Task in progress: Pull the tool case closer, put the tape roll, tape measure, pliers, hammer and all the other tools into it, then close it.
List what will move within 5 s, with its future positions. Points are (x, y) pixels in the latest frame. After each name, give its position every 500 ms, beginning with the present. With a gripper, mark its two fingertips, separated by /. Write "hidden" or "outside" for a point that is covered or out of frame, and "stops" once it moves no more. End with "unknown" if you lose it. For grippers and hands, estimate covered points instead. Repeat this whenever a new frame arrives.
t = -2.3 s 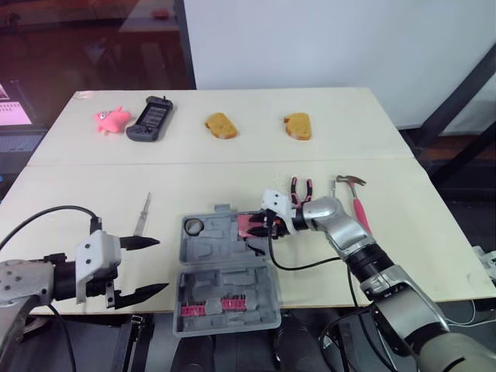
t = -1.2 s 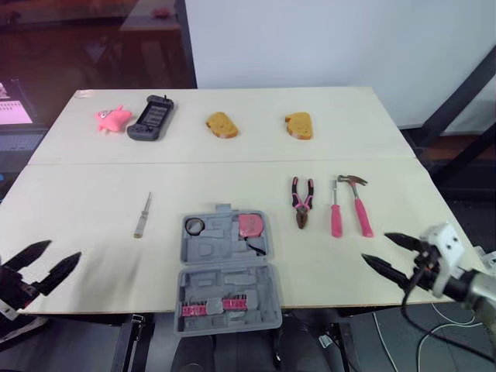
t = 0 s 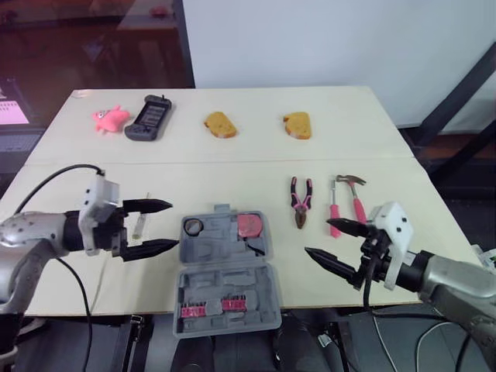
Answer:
pink and black pliers: (301, 202) (301, 202) (301, 202) (302, 201) (303, 199) (303, 198) (298, 198) (295, 202) (295, 203) (296, 195) (274, 207)
left gripper: (173, 205)/(179, 242) (174, 215)/(179, 252) (179, 215)/(184, 253) (179, 212)/(185, 250) (177, 210)/(184, 248) (176, 210)/(184, 247) (179, 211)/(187, 249) (181, 214)/(189, 251) (181, 214)/(190, 251) (179, 214)/(188, 250) (161, 223)/(172, 258)
right gripper: (325, 221)/(304, 248) (321, 219)/(300, 243) (314, 207)/(290, 220) (309, 204)/(288, 212) (309, 206)/(296, 211) (309, 207)/(301, 210) (305, 206)/(297, 210) (304, 210)/(291, 217) (304, 211)/(293, 217) (305, 203)/(298, 210) (287, 210)/(282, 218)

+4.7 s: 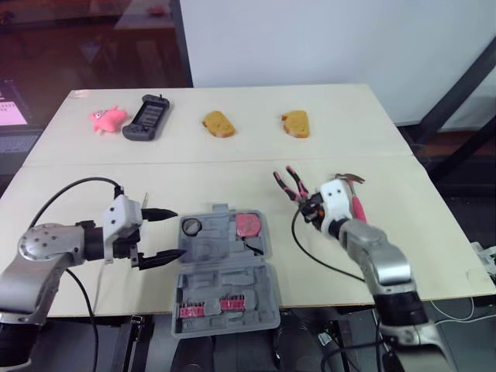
pink and black pliers: (297, 190) (260, 218) (222, 246) (218, 246) (211, 247) stops
left gripper: (178, 215)/(188, 250) (149, 228)/(161, 263) (120, 242)/(135, 275) (124, 242)/(139, 276) (125, 242)/(139, 276) (130, 239)/(144, 273) (135, 235)/(149, 270) (138, 236)/(151, 270) (137, 237)/(150, 270) (134, 236)/(149, 267) (146, 261)/(148, 271)
right gripper: (307, 198)/(300, 205) (274, 218)/(271, 226) (242, 238)/(242, 246) (236, 239)/(236, 248) (228, 241)/(228, 250) (219, 233)/(218, 244) (210, 224)/(208, 238) (208, 230)/(208, 233) (211, 232)/(211, 235) (205, 222)/(205, 225) (265, 233)/(265, 236)

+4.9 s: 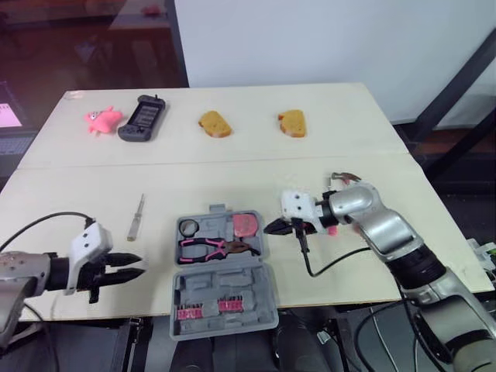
grey tool case: (226, 272) (226, 272) (226, 271) (227, 268) (229, 250) (229, 235) (226, 235) (224, 238) stops
black tape roll: (193, 226) (193, 226) (194, 225) (197, 223) (198, 210) (197, 199) stops
pink tape measure: (250, 226) (250, 226) (250, 225) (253, 224) (251, 210) (249, 198) stops
pink and black pliers: (213, 249) (213, 249) (217, 247) (220, 245) (221, 229) (221, 217) (218, 217) stops
left gripper: (143, 259)/(146, 270) (159, 269)/(159, 273) (181, 265)/(180, 267) (188, 261)/(187, 263) (191, 244)/(189, 247) (191, 231)/(190, 234) (189, 231)/(187, 233) (187, 233)/(186, 236) (163, 230)/(166, 234) (102, 228)/(122, 239) (53, 230)/(87, 240)
right gripper: (263, 229)/(263, 232) (272, 252)/(272, 254) (265, 258)/(265, 261) (264, 258)/(264, 261) (263, 239)/(263, 242) (261, 225)/(261, 227) (259, 227)/(259, 229) (257, 230)/(257, 232) (274, 221)/(273, 229) (316, 211)/(310, 232) (351, 211)/(340, 236)

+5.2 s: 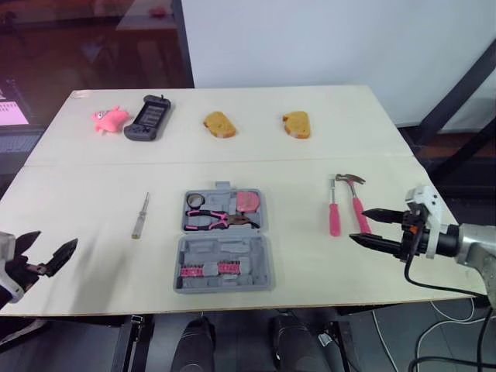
clear tester screwdriver: (142, 216) (142, 216) (142, 216) (140, 220) (136, 229) (133, 237) (132, 240) (130, 240) (132, 233) (164, 202) (198, 214)
left gripper: (41, 231)/(77, 239) (55, 220)/(91, 222) (92, 210)/(123, 212) (124, 210)/(148, 213) (128, 222)/(143, 225) (131, 232)/(141, 235) (128, 234)/(149, 239) (126, 238)/(137, 241) (129, 233)/(136, 235) (164, 199)/(167, 204) (201, 211)/(199, 217)
right gripper: (361, 212)/(349, 236) (296, 199)/(290, 231) (267, 185)/(262, 221) (266, 175)/(257, 212) (269, 173)/(259, 208) (270, 172)/(260, 206) (270, 173)/(260, 206) (270, 172)/(260, 206) (270, 174)/(260, 208) (274, 195)/(268, 231) (295, 216)/(283, 252)

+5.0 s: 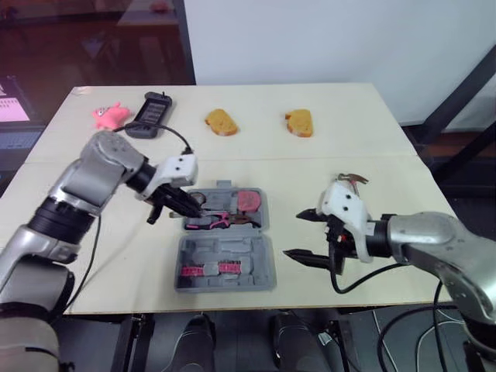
clear tester screwdriver: (198, 214) (206, 238) (214, 239) stops
left gripper: (201, 211)/(199, 217) (206, 235)/(204, 242) (213, 236)/(211, 243) (216, 236)/(214, 243) (215, 230)/(214, 242) (207, 200)/(204, 229) (217, 217)/(215, 227) (219, 239)/(218, 242) (218, 234)/(217, 237) (143, 204)/(159, 226) (139, 187)/(154, 216)
right gripper: (295, 216)/(283, 252) (305, 217)/(290, 253) (306, 212)/(291, 246) (307, 208)/(291, 242) (308, 207)/(292, 242) (303, 206)/(290, 240) (296, 202)/(284, 238) (295, 202)/(284, 238) (296, 203)/(285, 239) (344, 206)/(327, 231) (362, 210)/(341, 231)

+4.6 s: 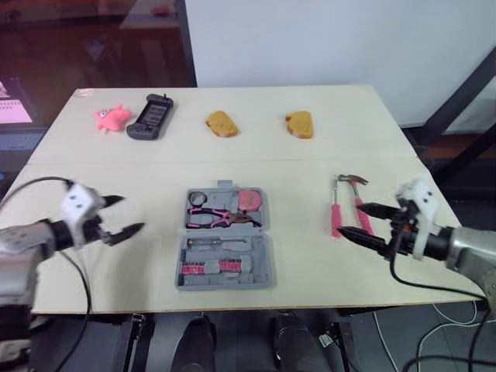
pink-handled hammer: (357, 204) (357, 204) (357, 204) (357, 204) (357, 204) (354, 202) (357, 197) (312, 210) (305, 243) stops
left gripper: (125, 198)/(145, 224) (142, 184)/(156, 214) (159, 170)/(167, 204) (184, 191)/(184, 228) (176, 208)/(184, 244) (168, 211)/(181, 247) (146, 208)/(160, 243) (160, 205)/(170, 239) (166, 208)/(175, 242) (165, 215)/(177, 248) (165, 225)/(179, 258)
right gripper: (356, 206)/(337, 229) (363, 211)/(341, 232) (371, 216)/(346, 236) (369, 207)/(339, 222) (363, 195)/(342, 201) (355, 190)/(343, 193) (355, 184)/(346, 187) (308, 195)/(301, 198) (301, 229)/(290, 234) (303, 221)/(287, 242) (295, 218)/(287, 249)

